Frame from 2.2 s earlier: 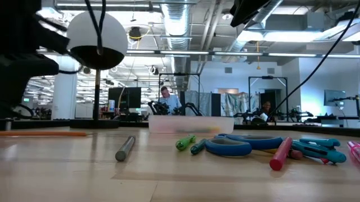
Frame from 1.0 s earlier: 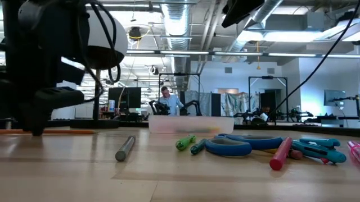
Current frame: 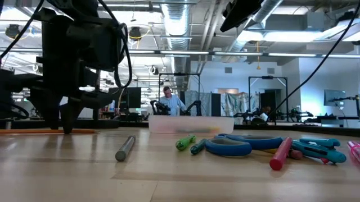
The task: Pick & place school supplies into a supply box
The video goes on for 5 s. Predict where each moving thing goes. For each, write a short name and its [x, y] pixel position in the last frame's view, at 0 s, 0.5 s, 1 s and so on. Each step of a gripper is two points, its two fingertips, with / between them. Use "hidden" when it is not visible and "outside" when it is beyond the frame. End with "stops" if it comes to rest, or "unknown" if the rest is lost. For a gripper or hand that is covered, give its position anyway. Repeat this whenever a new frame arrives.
orange pencil with blue eraser: [47, 131] [46, 132] [45, 133] [21, 136] [3, 138] [2, 139] [2, 139] [2, 135] [9, 135] [13, 135] [22, 135]
robot's left gripper: [60, 133]/[71, 136] [62, 137]/[70, 141] [66, 138]/[69, 142] [59, 141]/[58, 142] [71, 129]/[74, 120] [13, 114]/[31, 111] outside outside outside/[11, 149] outside/[5, 153] [19, 146]/[18, 148]
robot's right gripper: [224, 28]/[222, 31] [224, 28]/[222, 30] [224, 28]/[222, 30] [229, 31]/[227, 34] [229, 31]/[227, 34] [231, 31]/[229, 34] [230, 30]/[228, 33] [231, 31]/[228, 33] [231, 31]/[228, 33] [229, 29]/[227, 32] [229, 25]/[227, 28]

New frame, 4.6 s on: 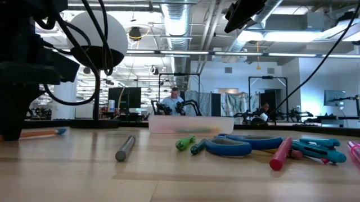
orange pencil with blue eraser: [14, 135] [24, 135] [24, 136] [24, 136] [24, 136] [24, 136] [25, 136] [26, 136] [28, 136] [60, 121] [141, 94]
robot's left gripper: [2, 151]/[5, 153] [19, 146]/[18, 147] [27, 147]/[23, 150] [33, 150]/[30, 152] [39, 144]/[35, 146] [42, 146]/[38, 148] [33, 152]/[29, 154] [33, 148]/[29, 149] [34, 146]/[33, 147] [80, 119]/[80, 119] [153, 90]/[153, 89]
robot's right gripper: [229, 29]/[227, 31] [230, 25]/[228, 28] [233, 20]/[231, 23] [235, 18]/[233, 21] [241, 22]/[239, 25] [240, 23]/[238, 26] [240, 23]/[238, 26] [242, 24]/[240, 27] stops

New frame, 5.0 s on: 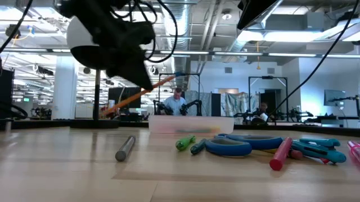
orange pencil with blue eraser: [141, 94] [165, 86] [173, 104] [181, 122] [183, 127] stops
pink pen: [357, 151] [357, 151] [357, 151] [357, 151] [357, 151] [357, 151] [357, 151] [356, 152] [353, 151] [354, 148] [341, 130]
teal pen: [319, 143] [319, 143] [319, 143] [319, 143] [319, 143] [319, 143] [319, 143] [319, 143] [310, 143] stops
robot's left gripper: [153, 90]/[153, 89] [175, 79]/[175, 79] [193, 97]/[193, 97] [190, 106]/[192, 106] [191, 70]/[193, 66] [169, 52]/[172, 49] [169, 48]/[172, 45] [163, 49]/[166, 46] [163, 49]/[166, 46] [145, 53]/[147, 52] [105, 97]/[107, 99]
robot's right gripper: [242, 26]/[240, 29] [242, 26]/[240, 29] [241, 27]/[239, 30] [248, 32]/[246, 34] [288, 64]/[283, 66] [340, 66]/[325, 71] [353, 93]/[336, 96] outside/[348, 139] outside/[350, 153] outside [355, 129]/[353, 129]

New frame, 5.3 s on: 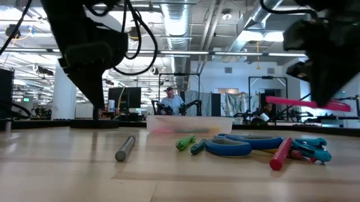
pink pen: [309, 104] [227, 86] [196, 104] [194, 112] [191, 121] [188, 129] stops
gray pen: [126, 148] [126, 148] [126, 148] [126, 148] [126, 148] [126, 148] [126, 148] [118, 147] [110, 145] [104, 142] [109, 131]
robot's left gripper: [99, 107]/[102, 108] [104, 96]/[107, 97] [106, 83]/[112, 81] [104, 81]/[110, 79] [100, 86]/[108, 82] [109, 81]/[122, 71] [119, 113]/[137, 103] [123, 141]/[143, 136] [101, 156]/[121, 155] [88, 156]/[90, 157] [75, 141]/[76, 142]
robot's right gripper: [315, 106]/[314, 106] [232, 89]/[231, 89] [203, 106]/[202, 106] [201, 109]/[200, 109] [208, 95]/[209, 95] [241, 57]/[241, 59] [268, 18]/[267, 21] [286, 1]/[284, 6] [295, 2]/[292, 7] [295, 2]/[293, 7] [295, 10]/[293, 15]

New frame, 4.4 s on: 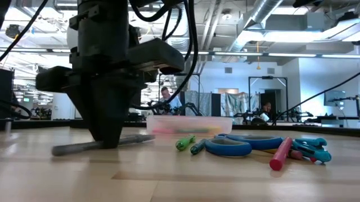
gray pen: [103, 144] [108, 134] [113, 123] [117, 116] [116, 123] [116, 130] [116, 132] [117, 132] [114, 133] [111, 134] [106, 135]
robot's left gripper: [87, 156]/[92, 157] [74, 144]/[74, 145] [90, 140]/[90, 141] [124, 104]/[124, 104] [138, 98]/[139, 98] [122, 112]/[119, 111] [124, 129]/[121, 129] [122, 136]/[120, 137] [117, 139]/[116, 140] [111, 142]/[110, 142] [111, 143]/[111, 143]
robot's right gripper: [295, 2]/[293, 7] [295, 5]/[293, 10] [295, 25]/[293, 29] [292, 23]/[291, 27] [289, 20]/[287, 25] [288, 20]/[288, 25] [287, 22]/[287, 26] [287, 22]/[287, 26] [285, 22]/[285, 26] [283, 22]/[282, 26] [281, 22]/[280, 26]

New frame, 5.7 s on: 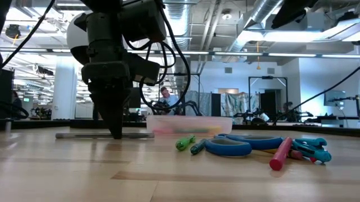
gray pen: [105, 136] [135, 127] [168, 107] [187, 94] [185, 121] [184, 127] stops
teal pen: [309, 150] [309, 150] [309, 150] [309, 150] [309, 150] [309, 150] [309, 150] [309, 150] [308, 149] [312, 148] [318, 145]
blue-handled scissors: [242, 144] [242, 144] [242, 144] [242, 144] [242, 144] [242, 144] [242, 144] [242, 144] [242, 144] [231, 143] [218, 142]
red Sharpie marker: [281, 153] [281, 153] [281, 153] [281, 153] [281, 153] [281, 153] [281, 153] [281, 153] [281, 153] [263, 151] [239, 148]
green pen: [186, 143] [186, 143] [186, 143] [186, 143] [186, 143] [186, 143] [186, 143] [186, 143] [186, 143] [179, 142] [170, 141]
dark green pen: [199, 146] [199, 146] [199, 146] [199, 146] [199, 146] [199, 146] [199, 146] [199, 146] [199, 146] [190, 146] [178, 145]
yellow pencil with pink eraser: [273, 150] [273, 150] [273, 150] [273, 150] [273, 150] [273, 150] [273, 150] [273, 150] [273, 150] [263, 149] [250, 146]
robot's left gripper: [113, 144]/[113, 144] [131, 136]/[131, 136] [193, 95]/[193, 95] [193, 85]/[193, 85] [189, 91]/[190, 91] [187, 86]/[189, 85] [185, 59]/[188, 56] [159, 56]/[164, 54] [135, 51]/[140, 49] [121, 49]/[126, 47] [118, 49]/[122, 49]
robot's right gripper: [273, 24]/[272, 28] [270, 27]/[269, 30] [270, 26]/[269, 30] [270, 26]/[269, 30] [270, 26]/[269, 30] [269, 27]/[267, 31] [277, 49]/[267, 53] [298, 107]/[281, 108] [296, 131]/[278, 130] [301, 148]/[283, 147] [326, 152]/[320, 152]

